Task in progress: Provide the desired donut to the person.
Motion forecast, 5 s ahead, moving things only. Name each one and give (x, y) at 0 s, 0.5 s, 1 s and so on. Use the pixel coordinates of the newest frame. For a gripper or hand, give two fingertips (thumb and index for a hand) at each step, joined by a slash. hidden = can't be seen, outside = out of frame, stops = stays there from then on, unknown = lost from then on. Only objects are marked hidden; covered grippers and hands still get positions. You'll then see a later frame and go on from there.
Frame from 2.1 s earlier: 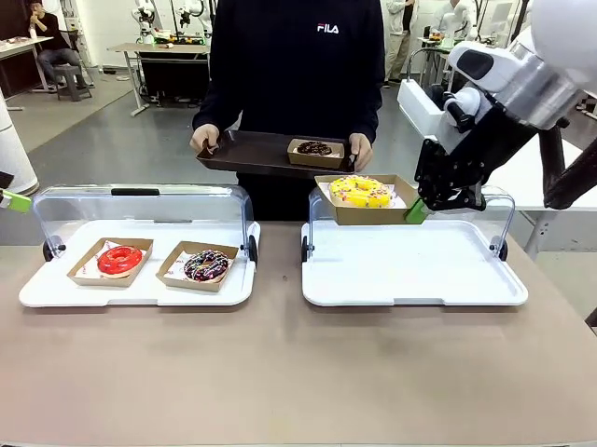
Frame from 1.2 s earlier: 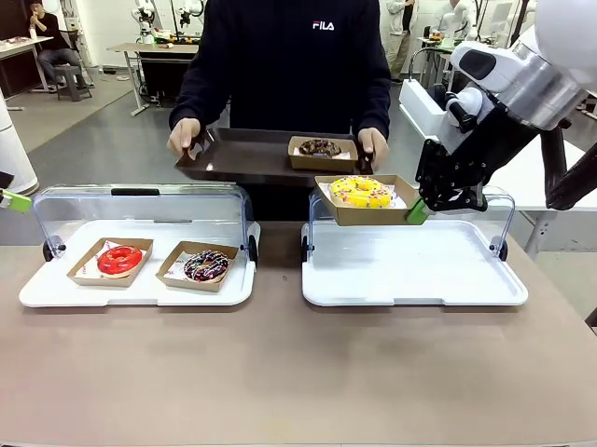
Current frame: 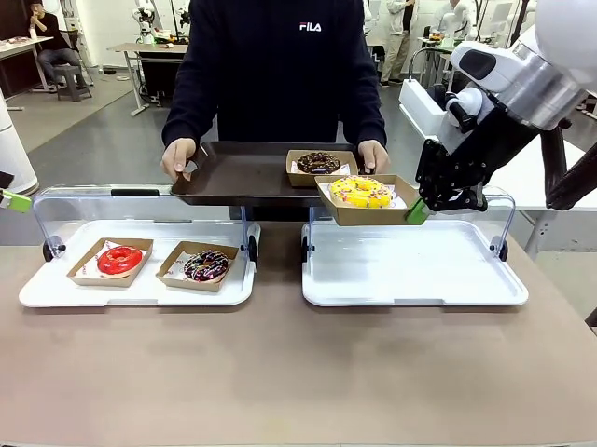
yellow donut in paper box: (367, 200) (344, 181) (280, 150) (242, 143) (242, 158) (244, 164) (245, 165) (245, 165) (245, 165) (244, 163) (247, 146)
chocolate donut in paper box: (322, 168) (322, 168) (322, 168) (322, 168) (322, 168) (322, 168) (322, 168) (322, 168) (322, 168) (321, 165) (317, 148)
dark brown serving tray: (273, 174) (273, 174) (273, 174) (273, 174) (273, 174) (273, 174) (273, 174) (273, 174) (273, 174) (273, 171) (273, 155)
hand on the left: (178, 171)/(175, 181) (178, 171)/(175, 181) (178, 171)/(175, 181) (178, 171)/(175, 181) (178, 171)/(175, 181) (178, 171)/(175, 181) (178, 171)/(175, 181) (178, 171)/(175, 181) (178, 171)/(175, 181) (179, 169)/(176, 178) (188, 148)/(182, 156)
hand on the right: (370, 168)/(378, 178) (369, 167)/(377, 179) (369, 168)/(376, 181) (369, 169)/(376, 183) (369, 169)/(376, 183) (369, 169)/(376, 183) (369, 169)/(376, 183) (369, 169)/(376, 183) (369, 169)/(376, 183) (368, 165)/(375, 180) (360, 145)/(367, 160)
robot's right gripper: (410, 220)/(410, 221) (383, 196)/(383, 196) (298, 153)/(298, 154) (265, 161)/(265, 161) (262, 171)/(262, 179) (260, 154)/(259, 177) (261, 153)/(259, 177) (261, 152)/(259, 178) (261, 152)/(259, 178) (261, 152)/(259, 178) (300, 96)/(298, 124)

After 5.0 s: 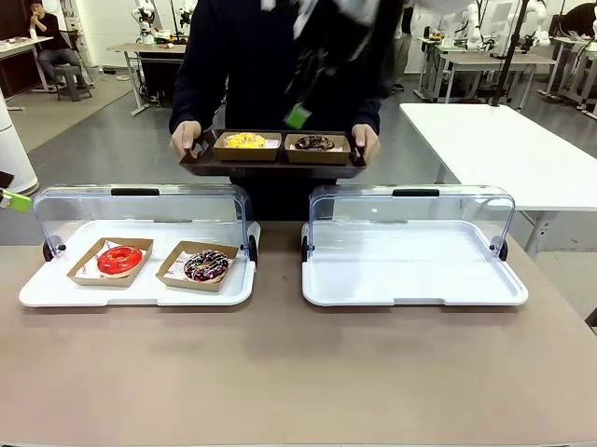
yellow donut in paper box: (247, 146) (283, 139) (339, 130) (398, 125) (454, 133) hidden hidden hidden (501, 171) stops
chocolate donut in paper box: (317, 148) (338, 134) (374, 122) (408, 115) (446, 119) hidden hidden hidden (482, 155) stops
dark brown serving tray: (273, 155) (306, 144) (360, 134) (409, 127) (463, 132) (483, 152) (491, 166) stops
hand on the left: (188, 148)/(182, 156) (239, 147)/(236, 159) (319, 146)/(312, 153) (400, 143)/(391, 149) (478, 152)/(470, 159) (525, 169)/(514, 178) (530, 173)/(519, 193) (533, 172)/(519, 194) outside (393, 216)/(386, 224) (368, 215)/(361, 223)
hand on the right: (360, 145)/(367, 160) (368, 132)/(378, 135) (390, 116)/(402, 118) (413, 107)/(424, 108) (436, 110)/(445, 111) (460, 123)/(467, 121) outside outside outside outside outside
robot's right gripper: (300, 96)/(298, 124) (421, 125)/(422, 156) (463, 170)/(464, 204) (496, 162)/(498, 195) (526, 155)/(523, 185) (525, 155)/(520, 183) stops

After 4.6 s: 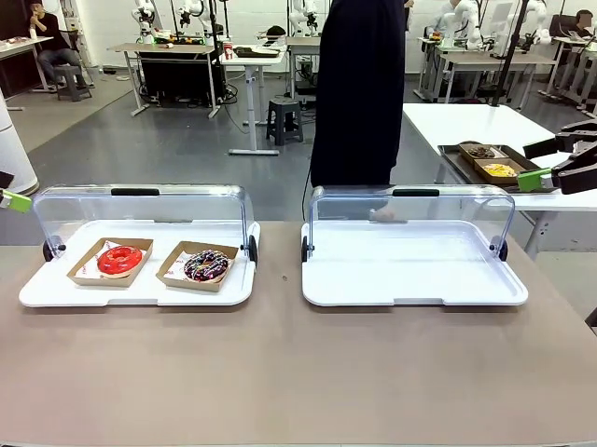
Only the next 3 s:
hand on the left: (393, 216)/(386, 224) (362, 215)/(354, 222) (368, 214)/(362, 223) outside outside outside outside

